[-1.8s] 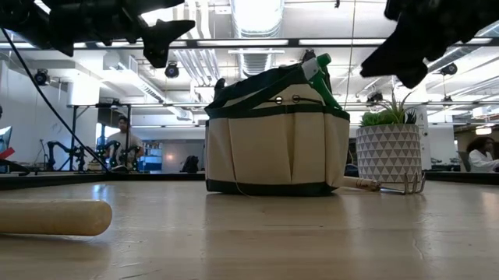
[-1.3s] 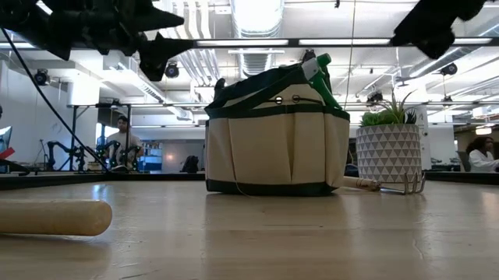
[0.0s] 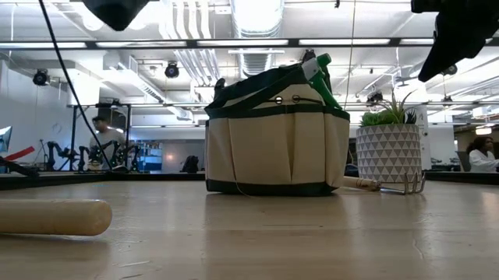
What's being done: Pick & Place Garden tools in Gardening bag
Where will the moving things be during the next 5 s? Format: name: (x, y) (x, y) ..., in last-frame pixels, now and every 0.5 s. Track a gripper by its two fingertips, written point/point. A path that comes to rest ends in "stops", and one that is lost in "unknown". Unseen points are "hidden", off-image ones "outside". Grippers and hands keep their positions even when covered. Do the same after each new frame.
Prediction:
wooden-handled trowel: (35, 217) (35, 217) (35, 217) (35, 217) (35, 217) (37, 217) (43, 161) (125, 65) (166, 14) (183, 7) (193, 7)
robot's left gripper: outside (100, 94)/(38, 61) (85, 149)/(9, 136) (96, 160)/(19, 146) (85, 206)/outside (44, 255)/(12, 259) (74, 173)/(48, 169) (167, 53)/(155, 47) outside outside outside
robot's right gripper: (421, 79)/(421, 80) (406, 71)/(407, 72) (418, 60)/(418, 60) (429, 49)/(429, 49) (434, 48)/(434, 48) stops

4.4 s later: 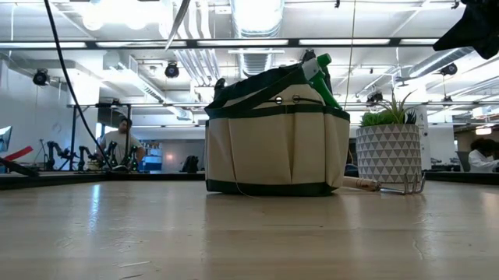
wooden-handled trowel: (182, 8) (188, 4) (213, 19) (237, 33) (252, 45) (255, 59) (260, 69) (264, 78) (261, 88) (257, 89) (252, 81)
green spray bottle: (324, 115) (324, 115) (324, 115) (324, 115) (324, 115) (324, 115) (324, 115) (324, 115) (320, 115) (314, 116) (315, 116)
robot's left gripper: outside outside outside outside outside (267, 18)/(269, 14) (272, 33)/(274, 30) (281, 45)/(283, 43) (281, 69)/(282, 69) (278, 60)/(280, 59) (259, 50)/(260, 47)

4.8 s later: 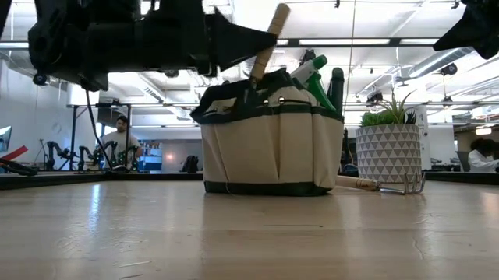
wooden-handled trowel: (257, 75) (244, 91) (245, 96) (249, 96) (247, 97) (242, 98) (229, 111) (224, 117) stops
robot's left gripper: (273, 43)/(275, 40) (257, 59)/(258, 57) (262, 66)/(264, 64) (262, 65)/(264, 64) (264, 78)/(267, 77) (257, 80)/(260, 78) (245, 77)/(244, 75) (229, 65)/(224, 58) (216, 44)/(211, 33) (206, 12)/outside outside

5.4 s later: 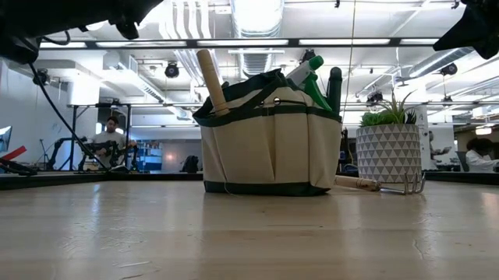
robot's left gripper: outside outside outside (178, 5)/outside (187, 45)/(181, 32) (173, 83)/(166, 70) (178, 122)/(171, 111) (190, 130)/(190, 130) (194, 135)/(194, 135) (194, 135)/(194, 135) (204, 143)/(204, 143)
robot's right gripper: (434, 48)/(434, 48) (433, 46)/(433, 46) outside (383, 39)/(383, 39) (391, 107)/(391, 107) (374, 115)/(374, 115) (366, 131)/(366, 131) (349, 146)/(349, 146) (331, 147)/(331, 147) (311, 152)/(311, 152) (307, 149)/(307, 149)

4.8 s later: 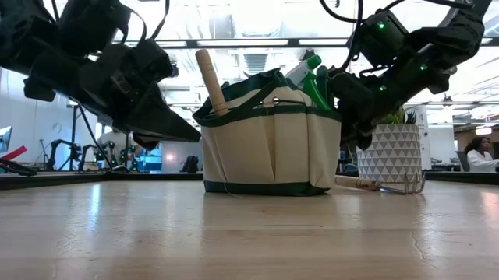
wooden-handled trowel: (223, 117) (221, 118) (221, 121) (222, 124) (221, 129) (219, 130) stops
beige and green gardening bag: (269, 136) (269, 137) (271, 137) (272, 138) (269, 139) (267, 138) (263, 138) (260, 136) stops
green spray bottle: (311, 116) (307, 116) (301, 116) (292, 116) (281, 117) (270, 115) (256, 113) (239, 111) stops
dark green-handled pruners: (323, 114) (323, 114) (322, 113) (318, 113) (311, 111) (303, 107) (290, 103) (268, 98) (264, 97) stops
robot's left gripper: (198, 137)/(198, 137) (209, 148)/(209, 148) (211, 159)/(211, 159) (230, 160)/(230, 160) (228, 162)/(228, 162) (229, 161)/(229, 161) (230, 161)/(230, 161) (226, 165)/(227, 165) (222, 167)/(222, 167) (199, 172)/(199, 172) (197, 123)/(197, 123)
robot's right gripper: (307, 150)/(307, 150) (307, 149)/(307, 149) (306, 148)/(306, 148) (307, 148)/(307, 149) (307, 149)/(307, 149) (311, 144)/(311, 144) (306, 135)/(306, 135) (317, 144)/(317, 144) (356, 98)/(356, 98) (367, 100)/(367, 100) (370, 107)/(370, 107)

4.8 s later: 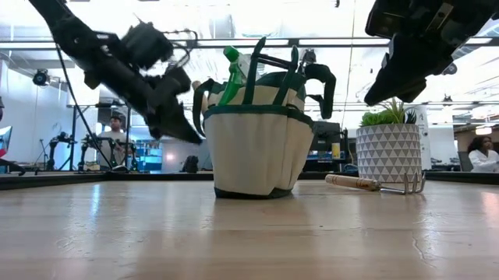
wooden-handled hand rake: (374, 184) (374, 184) (374, 184) (374, 184) (374, 184) (374, 184) (374, 184) (375, 184) (375, 184) (376, 184) (402, 166)
robot's left gripper: (200, 146)/(200, 146) (174, 107)/(174, 106) (165, 81)/(165, 80) stops
robot's right gripper: (366, 101)/(366, 101) (374, 115)/(374, 115) (377, 127)/(377, 127) (374, 126)/(380, 132) (380, 127)/(390, 138) (392, 132)/(400, 142) (376, 157)/(386, 162) (362, 179)/(373, 181) (355, 193)/(366, 193) (366, 192)/(369, 192) (389, 173)/(391, 173)

